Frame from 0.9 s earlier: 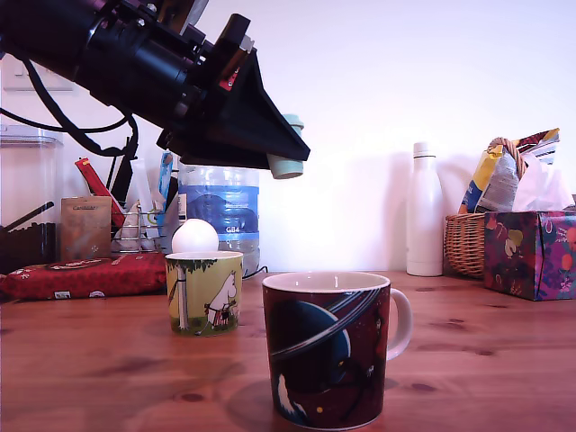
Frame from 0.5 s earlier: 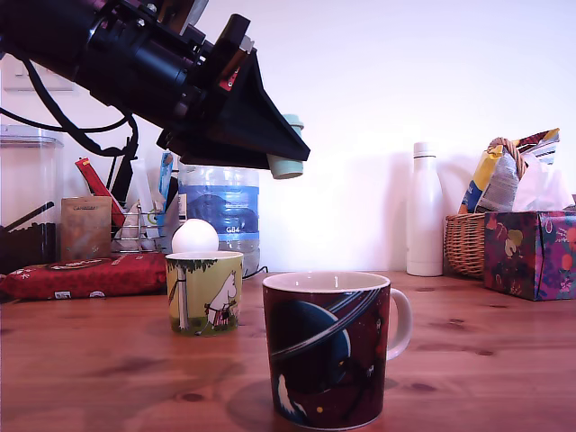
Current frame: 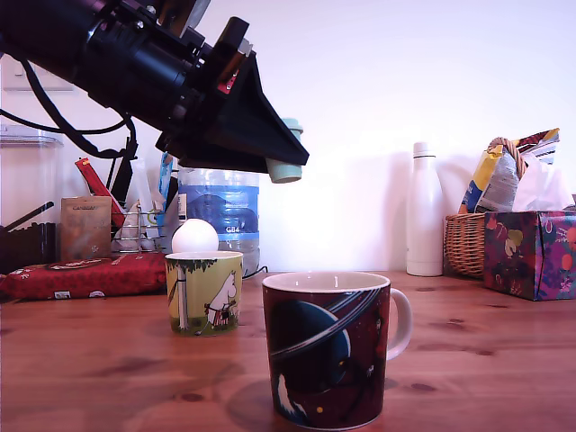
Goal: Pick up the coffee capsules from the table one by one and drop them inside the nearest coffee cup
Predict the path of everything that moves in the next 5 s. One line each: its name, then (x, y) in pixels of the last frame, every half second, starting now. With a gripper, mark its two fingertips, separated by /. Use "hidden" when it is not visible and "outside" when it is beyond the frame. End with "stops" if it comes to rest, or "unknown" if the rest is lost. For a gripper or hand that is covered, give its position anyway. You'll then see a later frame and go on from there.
mint green coffee capsule: (283, 149) (301, 145) (304, 173) (303, 190) (301, 203) (317, 234) (326, 252) hidden hidden hidden hidden
gripper: (290, 167)/(305, 158) (306, 162)/(321, 153) (311, 193)/(326, 188) (308, 212)/(323, 206) (308, 224)/(323, 220) (324, 270)/(340, 271) (322, 271)/(339, 273) (321, 268)/(350, 270) (324, 254)/(372, 255) (359, 174)/(380, 167) (301, 154)/(301, 154)

